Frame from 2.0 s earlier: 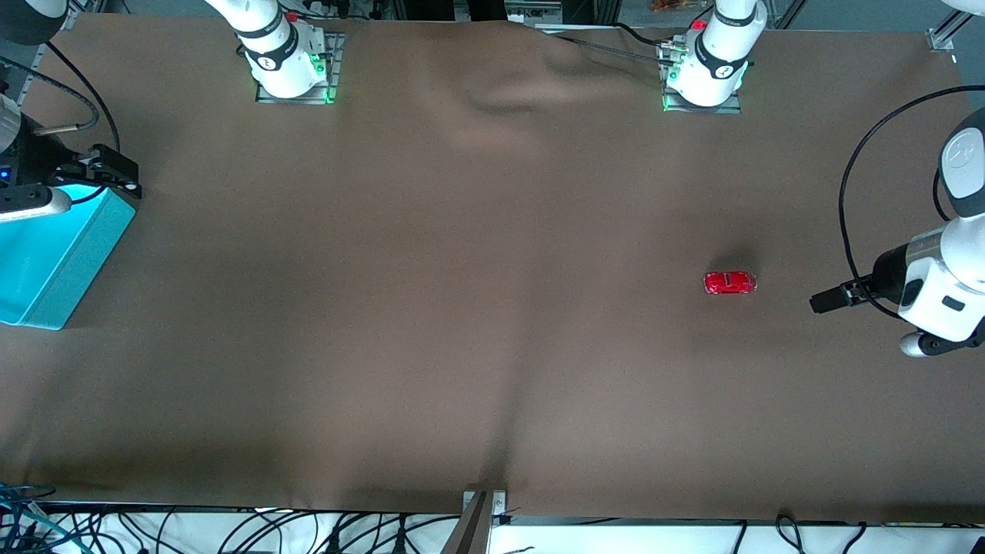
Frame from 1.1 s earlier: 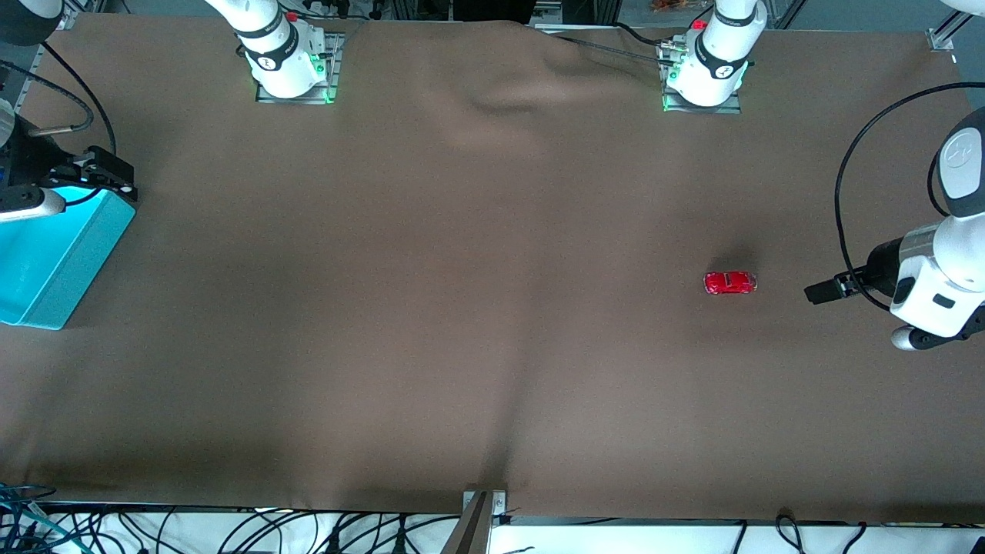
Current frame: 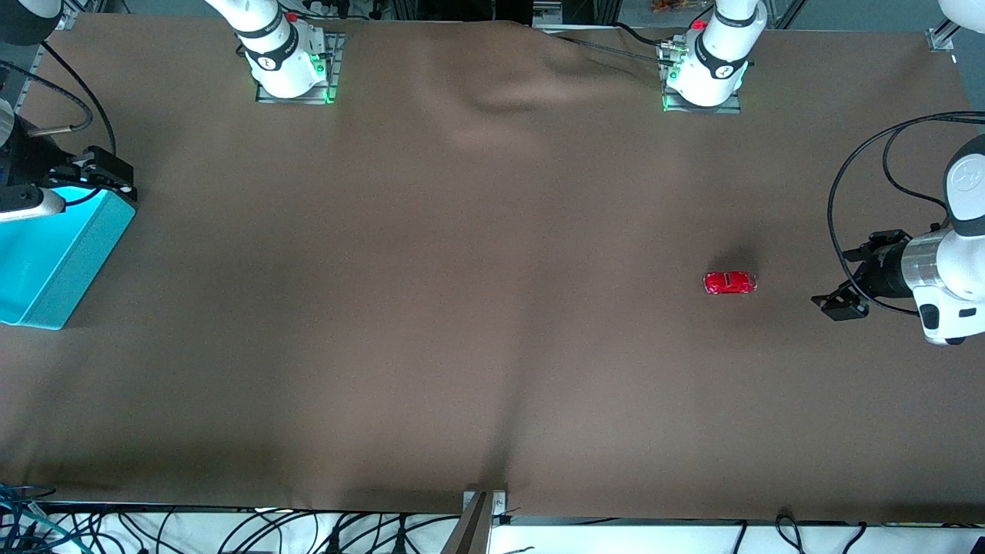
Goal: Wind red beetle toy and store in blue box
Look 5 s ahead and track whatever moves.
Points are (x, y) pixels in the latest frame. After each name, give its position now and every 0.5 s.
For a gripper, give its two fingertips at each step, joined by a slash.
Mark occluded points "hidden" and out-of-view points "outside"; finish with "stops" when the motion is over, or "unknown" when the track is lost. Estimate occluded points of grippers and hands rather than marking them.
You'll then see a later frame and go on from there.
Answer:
red beetle toy car: (729, 283) (729, 283) (729, 283) (729, 283) (729, 283) (729, 283) (729, 283) (725, 283) (691, 288) (680, 292) (679, 292)
robot's left gripper: (816, 299)/(843, 258) (785, 302)/(797, 257) (763, 306)/(766, 263) (749, 309)/(750, 268) (745, 308)/(744, 268) (741, 306)/(740, 266) (735, 297)/(734, 263) (730, 291)/(730, 272) (695, 298)/(696, 278) (685, 302)/(684, 282) (684, 301)/(683, 282)

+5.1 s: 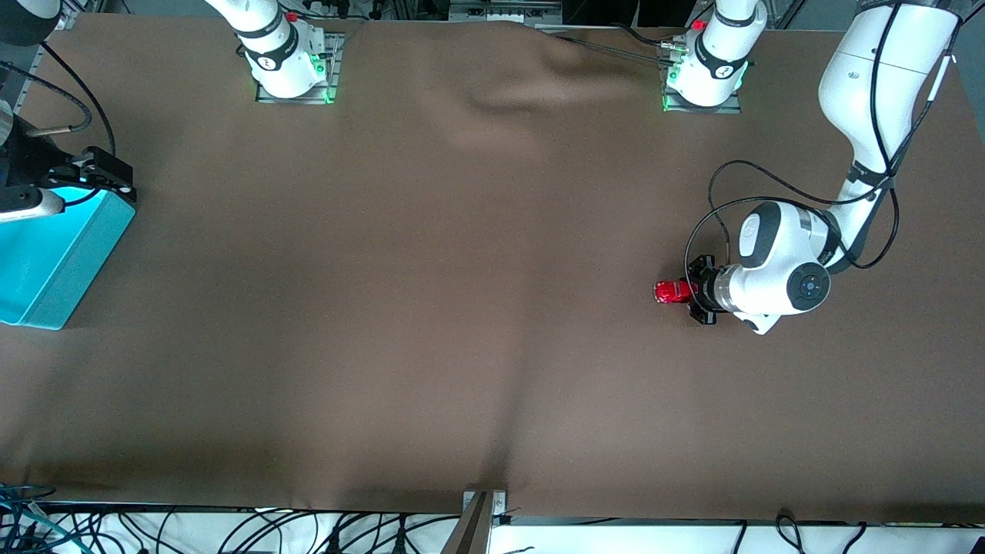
red beetle toy car: (679, 292) (674, 289) (680, 291) (698, 292) (710, 292) (718, 292) (723, 291) (728, 291) (724, 291) (642, 287) (512, 280)
robot's left gripper: (683, 301)/(683, 281) (677, 300)/(678, 280) (683, 300)/(683, 281) (702, 301)/(701, 282) (714, 302)/(713, 282) (726, 302)/(727, 282) (727, 301)/(728, 282) (732, 302)/(733, 282) (735, 304)/(736, 283) (740, 313)/(741, 282) (733, 317)/(737, 286)

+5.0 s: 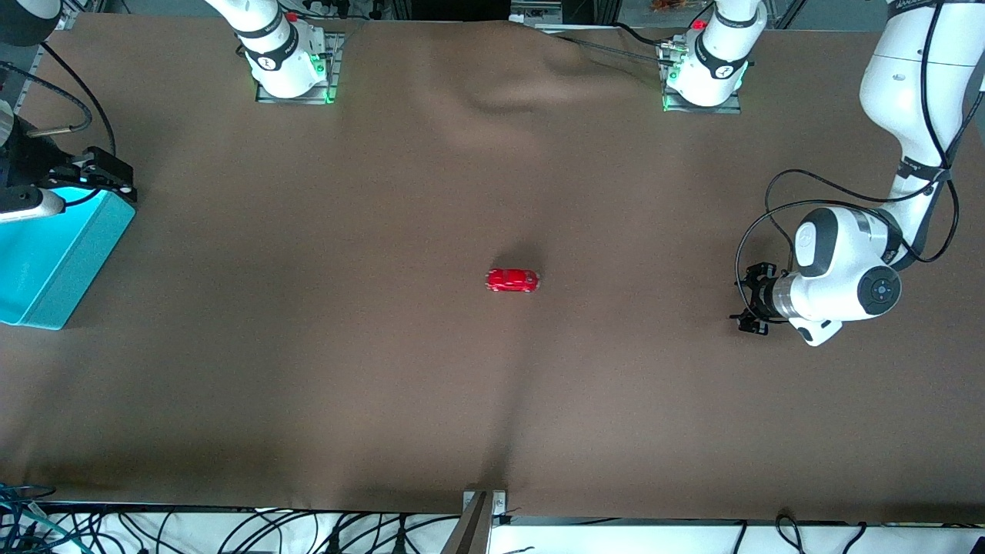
red beetle toy car: (512, 280) (348, 275) (245, 275) (202, 275) (194, 275) stops
robot's left gripper: (733, 317)/(737, 286) (729, 326)/(745, 289) (736, 315)/(763, 283) (752, 293)/(790, 268) (788, 297)/(833, 278) (842, 291)/(893, 278) (857, 273)/(915, 272) (866, 274)/(926, 274) (870, 275)/(931, 275) (866, 275)/(929, 276) (854, 267)/(921, 270)
robot's right gripper: (66, 207)/(131, 197) (66, 207)/(131, 197) (66, 207)/(131, 197) (66, 207)/(131, 197) (66, 207)/(131, 197) (68, 209)/(132, 199) (74, 215)/(138, 205) (59, 205)/(124, 198) (51, 185)/(114, 182) (50, 171)/(110, 170) (56, 193)/(110, 204)

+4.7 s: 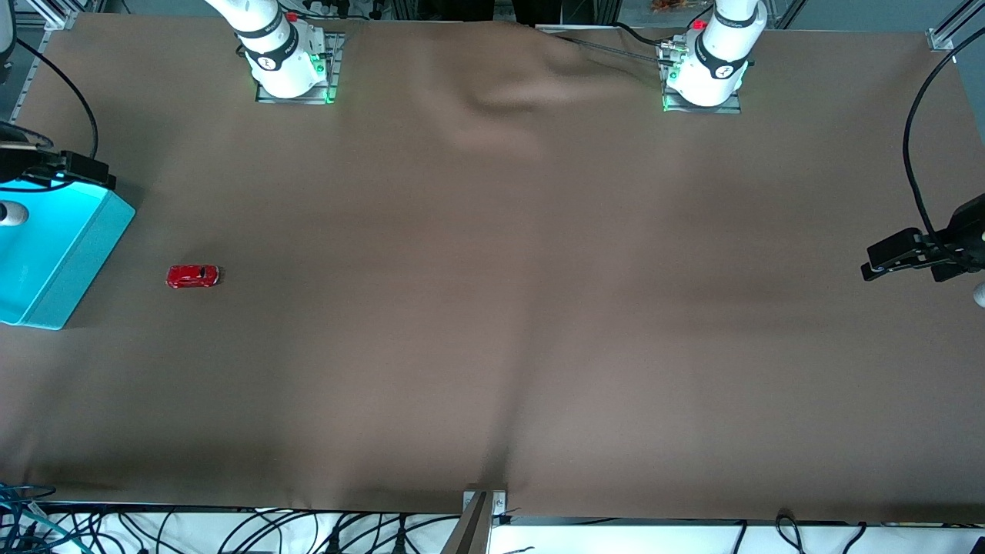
robot's left gripper: (866, 273)/(931, 274) (853, 266)/(919, 268) (852, 265)/(918, 267) (851, 265)/(917, 267) (846, 265)/(912, 267) (840, 268)/(904, 271) stops
robot's right gripper: (52, 182)/(111, 184) (63, 202)/(111, 219) (95, 222)/(130, 250) (116, 225)/(139, 257) (135, 226)/(150, 262) (146, 239)/(154, 276) (177, 261)/(180, 298) (183, 262)/(184, 299) (186, 261)/(187, 297) (190, 264)/(190, 292) (191, 269)/(191, 288)

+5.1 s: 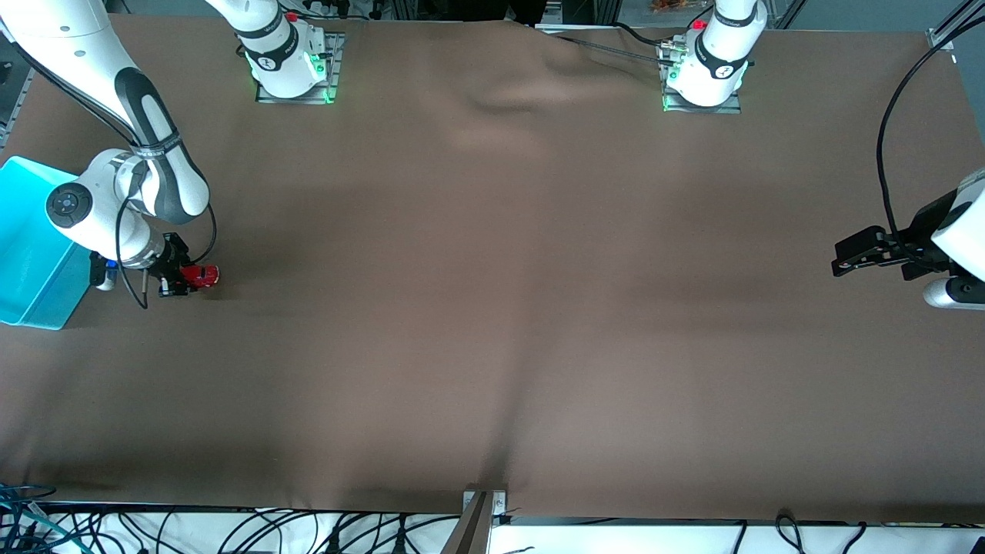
red beetle toy car: (194, 275) (194, 271) (191, 266) (184, 256) (173, 247) (149, 239) (115, 234) (83, 225) (57, 212) (28, 201) (14, 202)
robot's left gripper: (837, 269)/(901, 272) (830, 269)/(894, 273) (830, 269)/(894, 273) (830, 269)/(894, 273) (830, 269)/(894, 273) (831, 269)/(895, 273) (831, 269)/(895, 273) (832, 269)/(896, 273) (833, 269)/(897, 273) (824, 268)/(888, 273) (813, 267)/(876, 273)
robot's right gripper: (191, 269)/(191, 288) (190, 264)/(191, 283) (185, 260)/(189, 279) (177, 251)/(186, 269) (170, 243)/(184, 258) (135, 232)/(153, 246) (105, 229)/(125, 241) (74, 220)/(96, 231) (48, 209)/(72, 218) (14, 197)/(40, 204) (3, 199)/(28, 204)

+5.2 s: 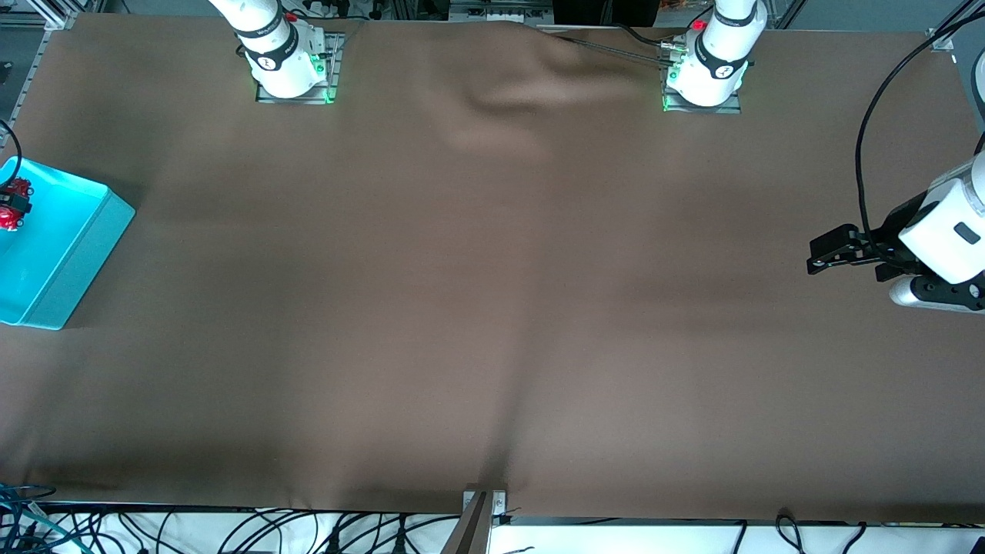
red beetle toy car: (12, 205) (19, 206) (28, 206) (44, 211) (55, 214) stops
robot's right gripper: (2, 203)/(27, 208) (15, 205)/(37, 208) (22, 204)/(44, 208) (22, 206)/(49, 210) (18, 206)/(49, 210) outside/(43, 215) (4, 213)/(46, 217) (10, 215)/(51, 217) (4, 207)/(45, 208) outside/(25, 197) outside

